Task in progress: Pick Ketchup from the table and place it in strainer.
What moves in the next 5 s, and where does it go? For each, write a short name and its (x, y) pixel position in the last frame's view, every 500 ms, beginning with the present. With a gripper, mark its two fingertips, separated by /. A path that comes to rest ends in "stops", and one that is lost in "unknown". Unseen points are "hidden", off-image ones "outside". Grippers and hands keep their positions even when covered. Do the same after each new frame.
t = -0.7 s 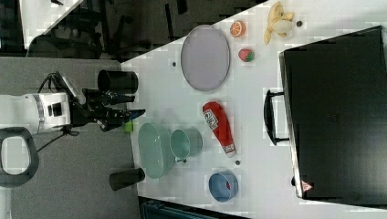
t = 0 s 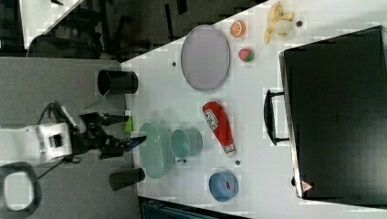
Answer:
red ketchup bottle: (219, 127) (219, 127) (219, 127) (218, 127) (213, 127) (207, 127) (198, 129) (174, 136) (151, 143) (148, 145) (145, 148)
black robot gripper: (128, 119)/(146, 138) (158, 119)/(171, 132) (187, 120)/(196, 127) (212, 121)/(217, 122) (209, 122)/(214, 124) (206, 124)/(211, 125) (198, 126)/(204, 128) (174, 134)/(180, 135) (150, 141)/(156, 142) (148, 145)/(153, 146) (146, 150)/(151, 151)

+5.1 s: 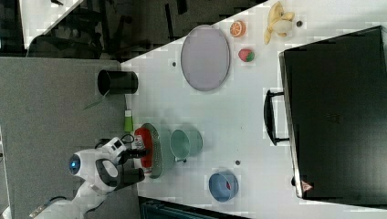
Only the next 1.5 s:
red ketchup bottle: (144, 149) (153, 149) stops
black robot gripper: (146, 151)/(150, 152) (147, 148)/(152, 145) (143, 135)/(153, 140) (138, 117)/(154, 135)

